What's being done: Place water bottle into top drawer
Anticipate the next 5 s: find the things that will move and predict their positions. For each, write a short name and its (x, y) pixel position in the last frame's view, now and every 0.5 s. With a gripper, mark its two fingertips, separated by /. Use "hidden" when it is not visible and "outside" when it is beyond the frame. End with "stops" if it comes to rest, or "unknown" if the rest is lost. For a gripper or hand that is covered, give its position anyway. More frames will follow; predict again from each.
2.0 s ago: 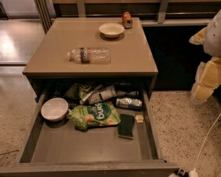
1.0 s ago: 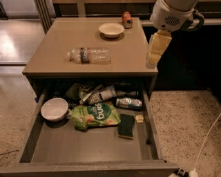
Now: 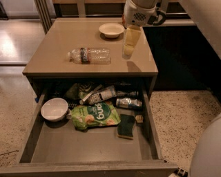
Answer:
robot gripper: (126, 58)/(128, 41) (118, 57)/(120, 41) (114, 59)/(116, 43) (109, 62)/(111, 46) (106, 62)/(107, 45) (98, 56)/(99, 42) (93, 58)/(94, 44) (93, 56)/(94, 45) (90, 53)/(91, 49) (90, 53)/(91, 50) (88, 52)/(89, 51)

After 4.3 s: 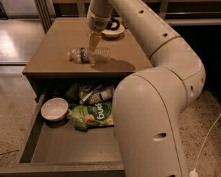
robot gripper: (91, 54)/(92, 49) (89, 53)/(90, 50) (89, 55)/(90, 50) (90, 59)/(92, 49) (92, 61)/(93, 47) (90, 64)/(91, 50) (90, 68)/(91, 54) (90, 70)/(91, 56) (90, 70)/(91, 56) (87, 66)/(89, 57) (87, 64)/(88, 57)

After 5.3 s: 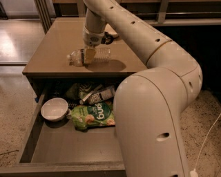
clear plastic water bottle: (90, 57) (92, 56) (97, 53) (108, 57) (125, 69) (123, 73) (120, 80) (124, 89) (128, 99) (126, 102) (123, 110)
robot gripper: (87, 64)/(88, 57) (88, 64)/(90, 56) (94, 61)/(95, 53) (104, 65)/(105, 56) (118, 77)/(119, 67) (117, 82)/(118, 71) (114, 88)/(115, 77) (118, 98)/(119, 87) (123, 109)/(123, 97) (121, 111)/(121, 99) (117, 119)/(117, 107)

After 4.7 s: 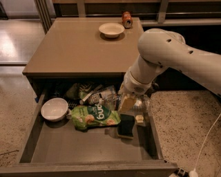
clear plastic water bottle: (126, 103) (121, 113) (117, 121) (114, 129) (113, 131) (111, 135) (110, 138) (110, 141) stops
robot gripper: (121, 112)/(121, 100) (116, 122)/(115, 110) (112, 130)/(112, 118) (110, 137)/(109, 126) (109, 140)/(108, 128) (108, 144)/(107, 132) (107, 147)/(107, 135) (107, 150)/(106, 138) stops

